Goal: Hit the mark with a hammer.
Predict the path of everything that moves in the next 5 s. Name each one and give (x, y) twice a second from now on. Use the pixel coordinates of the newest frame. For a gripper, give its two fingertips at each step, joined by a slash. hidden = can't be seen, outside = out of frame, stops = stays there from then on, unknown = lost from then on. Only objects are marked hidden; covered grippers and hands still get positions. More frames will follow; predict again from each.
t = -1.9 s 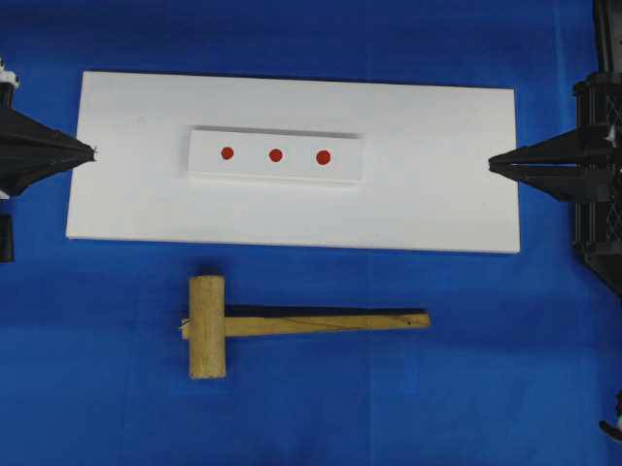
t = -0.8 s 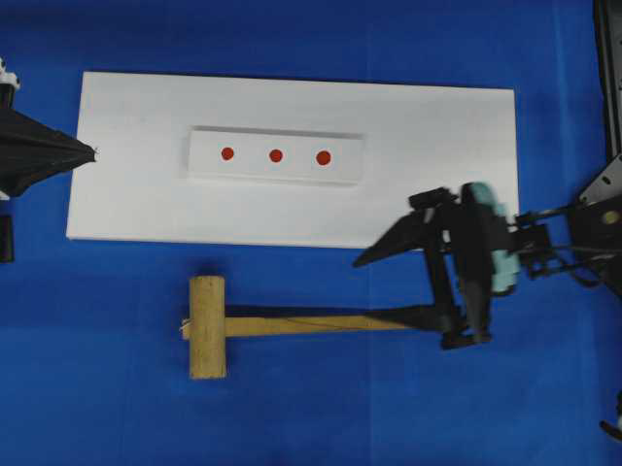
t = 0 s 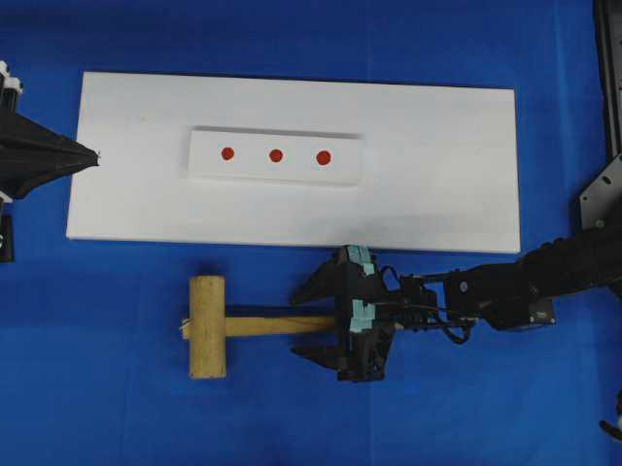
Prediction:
wooden mallet: (305, 326) (304, 327) (305, 294) (307, 244) (309, 196) (304, 166) (295, 148) (294, 136) stops
robot's left gripper: (93, 151)/(93, 156) (93, 151)/(92, 156) (93, 152)/(93, 157) (91, 151)/(91, 156) (91, 151)/(91, 156) (88, 150)/(88, 155) (82, 147)/(81, 152) (82, 148)/(82, 153) (89, 135)/(86, 157) (96, 100)/(88, 184) (165, 89)/(167, 166)
robot's right gripper: (292, 357)/(297, 298) (292, 333)/(293, 324) (289, 336)/(289, 325) (296, 299)/(296, 287) (292, 199)/(294, 188) (290, 176)/(292, 164) (282, 145)/(282, 132) (279, 124)/(279, 113) stops

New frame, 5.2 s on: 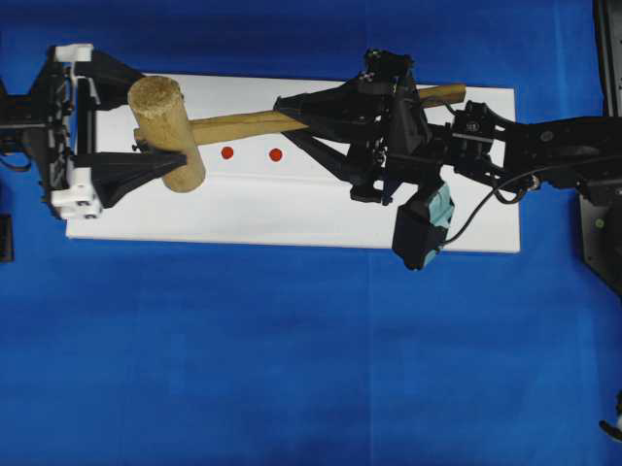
wooden mallet: (296, 134) (297, 134) (297, 139) (296, 140) (295, 141) (294, 143) (292, 148) (293, 152) (301, 168) (340, 171) (336, 142)
robot's left gripper: (185, 87)/(188, 164) (203, 106)/(205, 146) (204, 110)/(205, 150) (204, 110)/(205, 151) (204, 126)/(204, 171) (205, 125)/(205, 171) (204, 128)/(204, 174) (205, 128)/(204, 182) (186, 116)/(185, 192) (115, 120)/(111, 196) (96, 123)/(92, 198)
robot's right gripper: (282, 124)/(282, 112) (282, 125)/(282, 113) (284, 133)/(283, 119) (300, 165)/(299, 83) (312, 170)/(315, 84) (309, 169)/(308, 120) (304, 161)/(303, 152) (304, 163)/(303, 154) (314, 169)/(313, 162) (357, 171)/(357, 164) (344, 152)/(345, 146)

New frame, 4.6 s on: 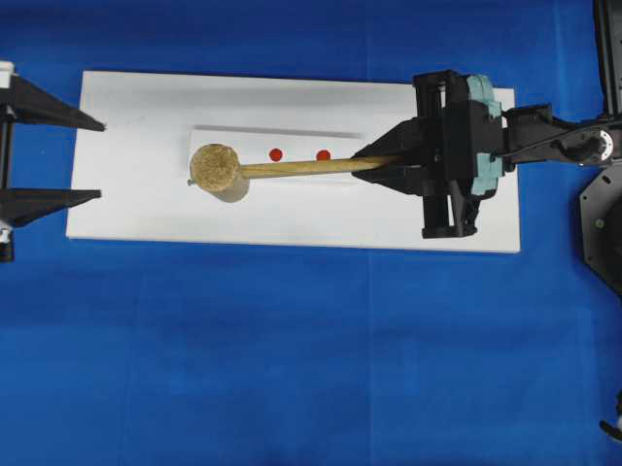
wooden mallet: (347, 172) (333, 136) (324, 123) (328, 140) (357, 121) (371, 134) (375, 140) (397, 131) (429, 132) (424, 146) (422, 135)
robot's right gripper: (357, 172)/(357, 165) (340, 140)/(341, 133) (332, 136)/(334, 129) (334, 160)/(335, 154) (359, 138)/(361, 131) (383, 152)/(384, 145) (381, 170)/(383, 165) (431, 142)/(432, 136) (436, 158)/(437, 151) (431, 167)/(433, 161) (433, 154)/(434, 148)

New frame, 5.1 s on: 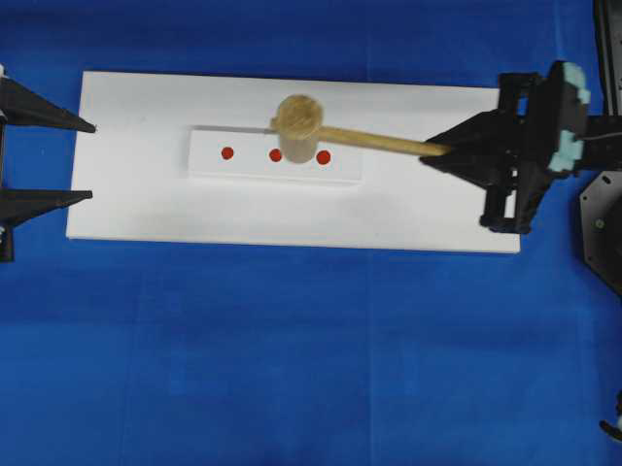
wooden mallet: (421, 133) (344, 152) (305, 161) (300, 167) (300, 168) (300, 162) (303, 166) (305, 172) (306, 186) (307, 195) (306, 194)
robot's left gripper: (96, 123)/(91, 198) (96, 122)/(92, 198) (111, 122)/(108, 197) (192, 121)/(193, 200) (224, 124)/(225, 196) (225, 147)/(225, 187) (224, 148)/(224, 187) (229, 147)/(232, 177) (232, 174)/(236, 178) (233, 178)/(238, 182) (234, 179)/(239, 182)
robot's right gripper: (423, 158)/(424, 152) (344, 163)/(345, 157) (315, 169)/(316, 162) (313, 174)/(313, 167) (313, 174)/(313, 167) (313, 174)/(313, 167) (306, 196)/(314, 128) (305, 199)/(313, 125) (305, 195)/(312, 120) (306, 180)/(307, 159) (308, 185)/(308, 175)

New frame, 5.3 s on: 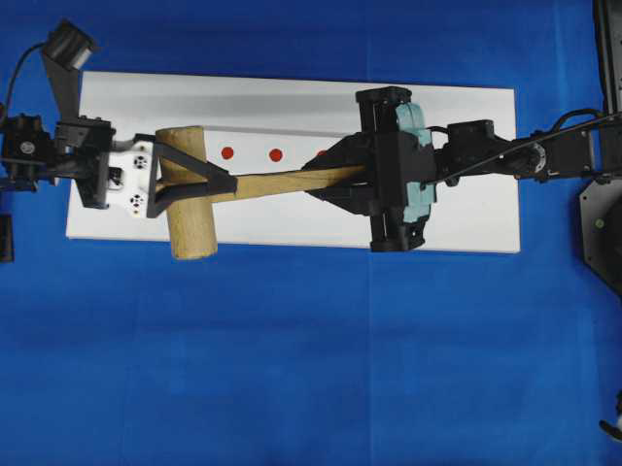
wooden mallet: (305, 191) (331, 178) (344, 188) (342, 222) (331, 281) (318, 314) (307, 325) (303, 334) stops
robot's left gripper: (232, 174)/(239, 180) (166, 174)/(171, 188) (137, 175)/(142, 196) (140, 144)/(140, 206) (137, 123)/(138, 191) (135, 126)/(136, 193) stops
robot's right gripper: (308, 184)/(308, 174) (332, 178)/(333, 168) (350, 177)/(351, 167) (338, 232)/(338, 223) (331, 285)/(332, 275) (315, 323)/(316, 314) (306, 330)/(307, 322) (306, 342)/(307, 334) (307, 343)/(308, 335) (304, 361)/(308, 318) (301, 360)/(308, 300)

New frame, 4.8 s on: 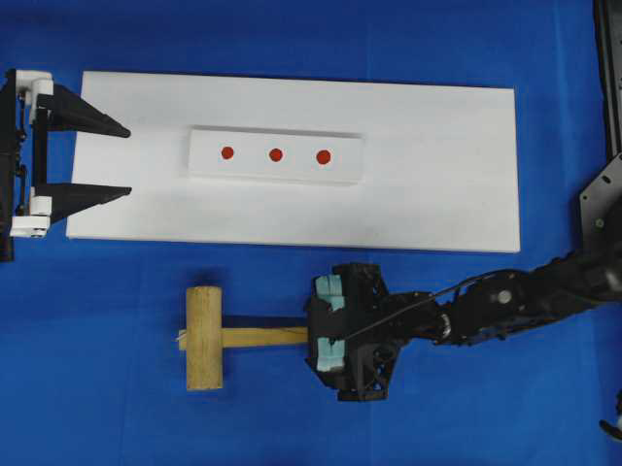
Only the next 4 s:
robot's left gripper: (133, 130)/(135, 195) (133, 130)/(135, 195) (133, 130)/(134, 195) (133, 130)/(134, 195) (107, 130)/(105, 199) (83, 149)/(77, 216) (83, 159)/(75, 225) stops
robot's right gripper: (303, 365)/(310, 308) (316, 336)/(326, 273) (319, 244)/(335, 184) (349, 207)/(364, 147) (455, 192)/(466, 131) (495, 204)/(503, 147) (496, 208)/(503, 152) (496, 203)/(504, 147) (496, 203)/(504, 147)

